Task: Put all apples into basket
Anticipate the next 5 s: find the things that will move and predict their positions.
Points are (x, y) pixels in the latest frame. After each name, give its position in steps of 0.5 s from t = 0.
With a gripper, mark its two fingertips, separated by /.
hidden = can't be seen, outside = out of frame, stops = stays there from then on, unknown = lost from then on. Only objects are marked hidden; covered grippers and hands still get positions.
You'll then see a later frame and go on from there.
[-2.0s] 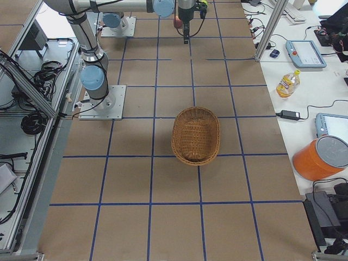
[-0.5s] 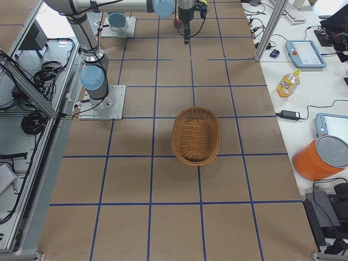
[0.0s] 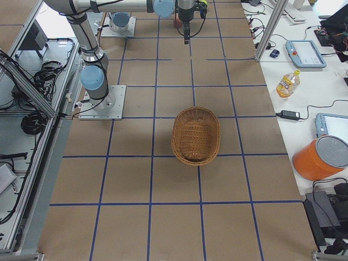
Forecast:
red apple: (178, 23) (178, 23) (178, 23) (178, 23) (183, 33) (187, 44) (191, 52) (192, 57) (192, 57) (192, 57) (195, 61)
robot's left gripper: (176, 6)/(177, 12) (176, 14)/(177, 18) (177, 18)/(178, 22) (178, 20)/(179, 24) (181, 23)/(183, 27) (188, 41)/(192, 45) (190, 52)/(194, 57) (196, 40)/(199, 46) (192, 10)/(194, 17) outside/(181, 4) outside/(171, 1)
robot's right gripper: (185, 33)/(187, 44) (185, 33)/(187, 44) (186, 33)/(187, 44) (186, 33)/(187, 44) (186, 33)/(187, 44) (186, 33)/(187, 44) (186, 33)/(187, 44) (187, 34)/(188, 45) (197, 41)/(198, 51) (196, 46)/(196, 55) (193, 52)/(193, 60)

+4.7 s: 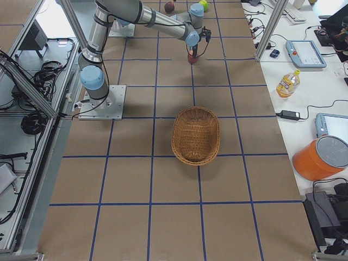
red apple: (192, 57) (196, 65) (200, 73) (203, 87) (204, 116) (205, 135) stops
dark purple-red apple: (169, 7) (169, 7) (169, 7) (170, 7) (174, 8) (181, 15) (192, 32) hidden hidden hidden (196, 58)
robot's left gripper: outside/(175, 1) outside/(171, 2) (171, 2)/(173, 7) (171, 5)/(172, 10) (172, 4)/(173, 9) (185, 12)/(186, 17) (195, 30)/(197, 34) (197, 46)/(199, 50) (198, 45)/(201, 50) (203, 21)/(205, 26) outside/(202, 4)
robot's right gripper: (195, 49)/(194, 58) (193, 53)/(193, 60) (198, 55)/(199, 63) (204, 82)/(208, 92) (206, 115)/(212, 127) (203, 129)/(209, 142) (201, 124)/(208, 139) (199, 96)/(207, 110) (199, 65)/(204, 76) (200, 51)/(201, 61) (199, 42)/(199, 52)

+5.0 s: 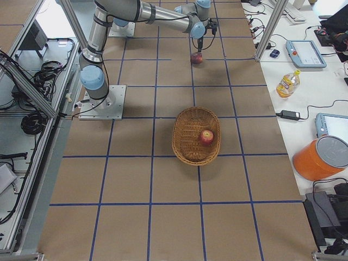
dark purple-red apple: (196, 58) (196, 58) (196, 58) (197, 65) (197, 73) (198, 82) (199, 96) (199, 110) (200, 124) stops
green apple: hidden hidden hidden hidden hidden (202, 7) hidden hidden hidden hidden (193, 55)
robot's left gripper: outside/(202, 4) outside/(203, 1) outside/(205, 3) (205, 1)/(204, 7) (203, 5)/(202, 10) (202, 5)/(202, 9) (205, 11)/(205, 16) (205, 29)/(207, 35) (198, 47)/(201, 53) (196, 46)/(199, 54) (202, 15)/(206, 21)
robot's right gripper: (199, 42)/(199, 52) (201, 46)/(201, 55) (199, 50)/(198, 58) (197, 54)/(196, 62) (198, 52)/(198, 59) (198, 74)/(200, 83) (197, 106)/(202, 117) (196, 110)/(202, 124) (194, 93)/(199, 105) (193, 68)/(194, 79) (193, 54)/(193, 64)

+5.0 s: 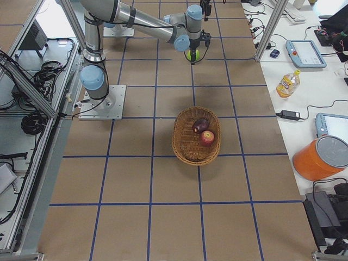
green apple: (193, 55) (193, 55) (193, 55) (195, 55) (197, 54) (199, 80) (202, 107) (201, 129) (192, 136) (184, 141) (185, 135)
robot's left gripper: (202, 15)/(206, 21) outside outside outside outside outside stops
robot's right gripper: (193, 55)/(193, 64) (193, 46)/(193, 55) (195, 49)/(194, 58) (195, 51)/(195, 59) (198, 50)/(198, 58) (201, 72)/(204, 82) (203, 105)/(210, 117) (203, 124)/(210, 138) (201, 136)/(207, 150) (197, 129)/(204, 146) (195, 93)/(202, 108)

